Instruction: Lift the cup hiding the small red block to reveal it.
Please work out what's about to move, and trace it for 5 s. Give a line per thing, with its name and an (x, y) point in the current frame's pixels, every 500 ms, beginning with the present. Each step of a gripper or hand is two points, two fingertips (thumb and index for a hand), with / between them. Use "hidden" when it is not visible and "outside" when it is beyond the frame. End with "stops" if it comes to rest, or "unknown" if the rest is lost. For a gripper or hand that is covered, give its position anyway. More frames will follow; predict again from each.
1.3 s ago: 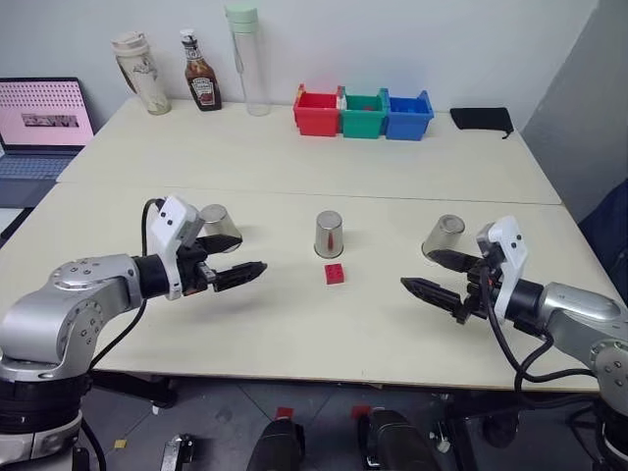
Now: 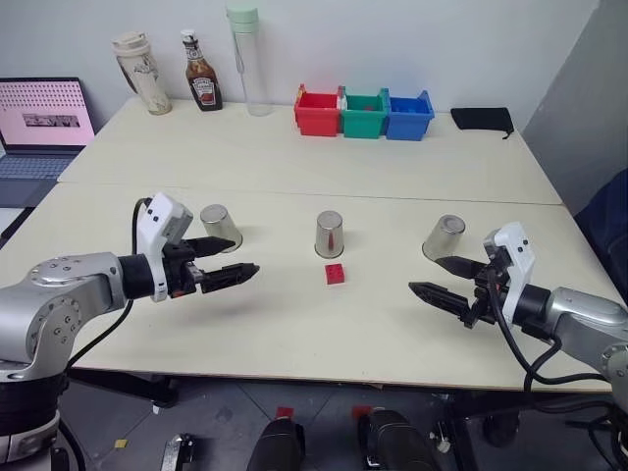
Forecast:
steel cup: (329, 235) (329, 235) (329, 255) (333, 256) (337, 235) (398, 232) (442, 237) stops
steel cup: (443, 237) (443, 237) (443, 237) (443, 237) (431, 237) (366, 233) (329, 233) stops
left gripper: (235, 242)/(260, 267) (238, 241)/(261, 266) (240, 240)/(264, 265) (239, 234)/(264, 260) (240, 231)/(265, 256) (243, 232)/(266, 257) (244, 233)/(268, 258) (244, 231)/(268, 257) (268, 233)/(290, 262) (307, 237)/(327, 272) (345, 242)/(364, 282)
right gripper: (434, 260)/(408, 285) (433, 257)/(406, 280) (429, 252)/(403, 276) (427, 251)/(401, 273) (427, 252)/(400, 273) (426, 249)/(399, 271) (427, 250)/(400, 271) (428, 255)/(401, 275) (427, 256)/(413, 269) (426, 254)/(432, 255) (425, 252)/(451, 241)
hand on the left: outside (348, 239)/(301, 230) (347, 264)/(309, 260) (349, 268)/(317, 268) (351, 251)/(321, 248) (413, 240)/(378, 232) (458, 239)/(422, 230) (467, 248)/(421, 233) outside outside outside
hand on the right: outside outside outside (576, 233)/(557, 264) (492, 235)/(466, 255) (379, 234)/(350, 243) (341, 234)/(312, 244) (452, 301)/(425, 314) outside outside outside

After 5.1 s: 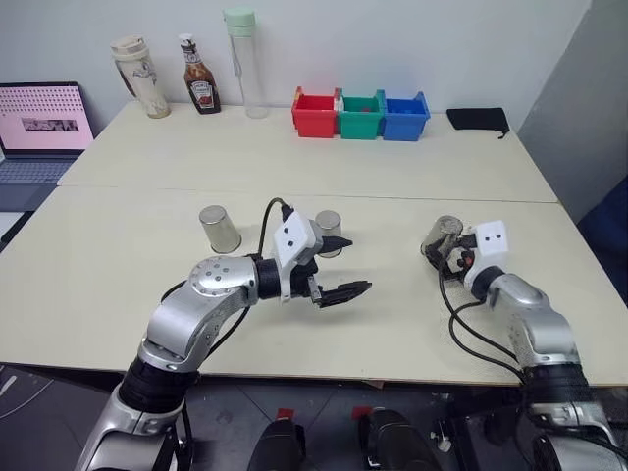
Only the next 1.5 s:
steel cup: (442, 238) (449, 233) (484, 250) (493, 258)
right gripper: (425, 251)/(455, 238) (427, 234)/(461, 227) (459, 246)/(492, 236) (465, 275)/(503, 262)

